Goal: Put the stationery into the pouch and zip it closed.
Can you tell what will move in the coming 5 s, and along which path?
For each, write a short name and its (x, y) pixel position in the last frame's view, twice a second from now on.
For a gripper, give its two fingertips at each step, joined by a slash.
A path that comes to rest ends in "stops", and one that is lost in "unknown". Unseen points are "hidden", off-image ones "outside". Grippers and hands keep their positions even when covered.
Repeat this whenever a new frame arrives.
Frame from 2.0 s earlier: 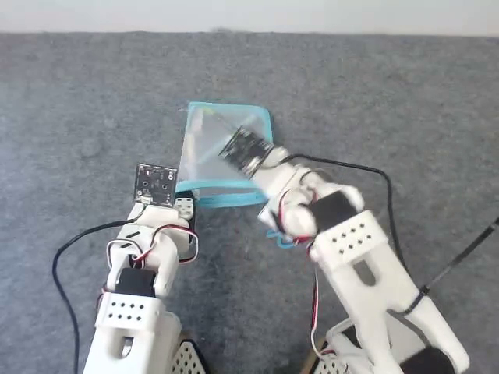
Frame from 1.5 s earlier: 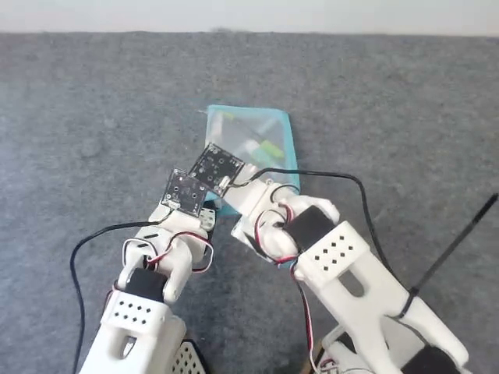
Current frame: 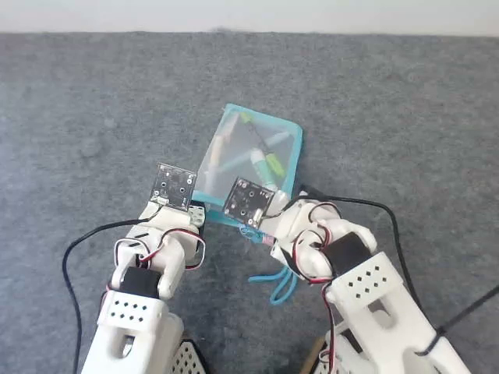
blue mesh zipper pouch: (248, 167) (248, 168) (246, 168) (246, 167) (238, 154) (266, 99) (250, 120) (240, 137) (246, 139) (276, 132) (283, 141)
left gripper: (194, 199)/(200, 201) (194, 201)/(200, 203) (190, 194)/(196, 196) (189, 193)/(195, 195) (187, 188)/(193, 189) (176, 181)/(213, 187) (218, 197)/(259, 213) (217, 193)/(254, 205) (211, 187)/(218, 188) (197, 176)/(205, 177) (193, 178)/(210, 180)
right gripper: (274, 216)/(302, 186) (267, 224)/(290, 191) (273, 215)/(299, 185) (263, 209)/(278, 185) (261, 172)/(267, 168) (287, 122)/(292, 119) (269, 139)/(275, 135) (259, 154)/(264, 151) (268, 156)/(274, 152) (306, 151)/(313, 148) (317, 168)/(331, 164)

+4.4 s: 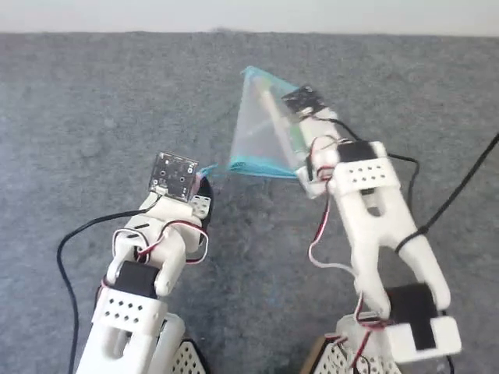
blue mesh zipper pouch: (274, 130) (281, 140) (288, 149) (294, 157) stops
left gripper: (198, 176)/(204, 177) (194, 178)/(209, 180) (189, 180)/(214, 182) (188, 181)/(220, 185) (185, 198)/(215, 203) (167, 225)/(195, 228) (164, 229)/(191, 232) stops
right gripper: (303, 147)/(309, 145) (315, 165)/(327, 161) (326, 182)/(346, 176) (341, 206)/(363, 199) (368, 238)/(378, 236) (382, 244)/(389, 244) stops

